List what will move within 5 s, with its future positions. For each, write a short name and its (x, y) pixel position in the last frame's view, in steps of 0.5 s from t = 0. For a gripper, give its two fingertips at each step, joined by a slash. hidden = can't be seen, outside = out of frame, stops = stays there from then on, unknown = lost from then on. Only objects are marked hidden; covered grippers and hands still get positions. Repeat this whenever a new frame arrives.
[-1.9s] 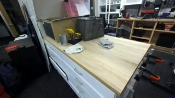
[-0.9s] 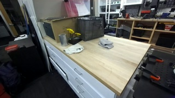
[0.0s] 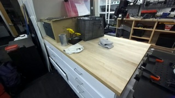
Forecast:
grey cloth: (106, 44) (106, 44) (106, 44) (106, 44) (106, 44) (106, 43) (107, 41) (108, 38) (105, 43) (104, 44) (104, 44)
gripper: (121, 21)/(116, 21) (113, 26)/(107, 26) (110, 30)/(105, 31) (110, 38)/(105, 38) (112, 41)/(107, 42) (108, 42)/(106, 42) (107, 37)/(106, 37) (108, 33)/(107, 33) (104, 30)/(103, 31) (103, 29)/(102, 29) (107, 34)/(103, 35)

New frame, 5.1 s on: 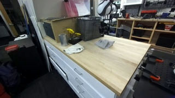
grey cloth: (104, 44) (104, 44) (105, 44) (101, 46) (97, 48) (95, 48) (95, 48) (95, 48) (95, 48) (95, 48) (96, 48)
gripper: (108, 35)/(103, 37) (106, 40)/(103, 41) (105, 41)/(104, 41) (97, 35)/(97, 35) (88, 37)/(88, 37) (89, 32)/(87, 34) (102, 30)/(97, 32) (104, 38)/(99, 38) (104, 45)/(99, 46) (105, 47)/(101, 48) (104, 46)/(104, 46)

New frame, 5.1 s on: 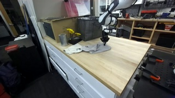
grey cloth: (97, 48) (102, 47) (107, 46) (112, 45) stops
gripper: (105, 46)/(105, 46) (115, 43)/(115, 43) (121, 41)/(120, 42) (118, 37)/(113, 38) (116, 40)/(108, 41) (115, 43)/(110, 44) (112, 42)/(110, 42) (108, 39)/(107, 39) (113, 40)/(109, 40) (113, 43)/(110, 43) (111, 42)/(111, 42)

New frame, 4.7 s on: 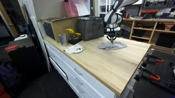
grey cloth: (112, 45) (112, 45) (105, 46) (103, 46) stops
gripper: (112, 43)/(111, 43) (107, 40)/(107, 40) (93, 35)/(92, 35) (89, 31)/(86, 32) (101, 29)/(95, 29) (108, 33)/(102, 33) (109, 37)/(103, 38) (111, 38)/(105, 39) (111, 38)/(106, 40) (111, 40)/(106, 41) (111, 40)/(106, 41)

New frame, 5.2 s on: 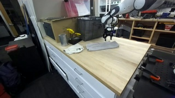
grey cloth: (103, 46) (103, 46) (103, 46) (103, 46) (103, 46) (103, 46) (103, 46) (103, 46) (103, 46) (104, 47) (106, 48)
gripper: (111, 40)/(106, 41) (111, 41)/(106, 42) (110, 42)/(108, 42) (109, 42)/(108, 42) (108, 41)/(107, 41) (108, 43)/(108, 43) (110, 42)/(109, 42) (111, 42)/(111, 42) (115, 42)/(114, 42) (118, 45)/(118, 45) (123, 49)/(123, 49)

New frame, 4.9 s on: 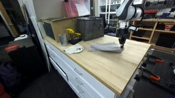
grey cloth: (106, 47) (107, 50) (109, 51) (110, 52) stops
gripper: (122, 48)/(122, 48) (128, 51)/(128, 51) (132, 51)/(132, 51) (131, 47)/(132, 48) (121, 39)/(119, 40) (109, 43)/(106, 44) (103, 45)/(100, 45) (99, 47)/(97, 48) (97, 50)/(96, 51) (99, 51)/(97, 52) (100, 51)/(99, 52)

